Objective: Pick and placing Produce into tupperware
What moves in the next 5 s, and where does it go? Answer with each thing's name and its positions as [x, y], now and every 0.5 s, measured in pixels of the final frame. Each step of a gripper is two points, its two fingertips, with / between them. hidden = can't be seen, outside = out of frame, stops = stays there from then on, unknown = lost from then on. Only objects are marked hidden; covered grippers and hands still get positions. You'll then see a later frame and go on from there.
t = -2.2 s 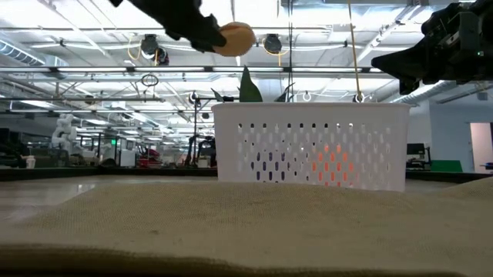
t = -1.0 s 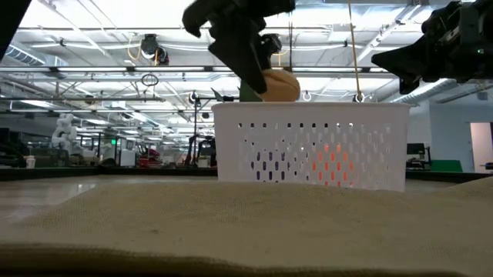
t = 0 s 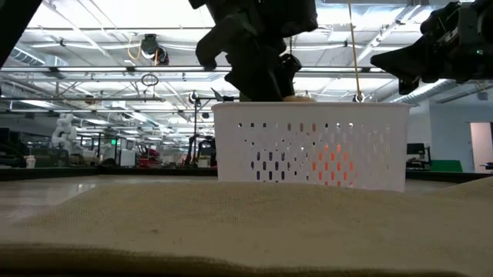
tan bread roll: [297, 115] [295, 139] [290, 155] [283, 165] [269, 168] [265, 168] stops
white perforated plastic basket: [311, 146] [311, 146] [308, 146] [303, 146] stops
robot's left gripper: [298, 121]/[287, 122] [293, 145]/[279, 147] [284, 168]/[269, 172] [284, 168]/[268, 170] [286, 165]/[262, 169] [295, 108]/[278, 110] [288, 108]/[288, 108] [265, 130]/[265, 131] [253, 143]/[253, 143] stops

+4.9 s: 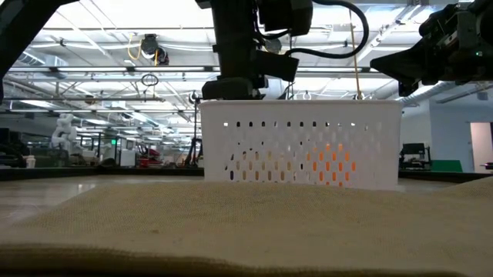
robot's left gripper: [251, 142]/[251, 142] [241, 142]/[240, 142] [236, 143]/[236, 143] [235, 143]/[235, 143] [245, 92]/[245, 92] [224, 22]/[224, 22] [188, 61]/[188, 61] [133, 49]/[133, 49] [116, 47]/[116, 47] [121, 56]/[121, 56] [121, 57]/[121, 57]

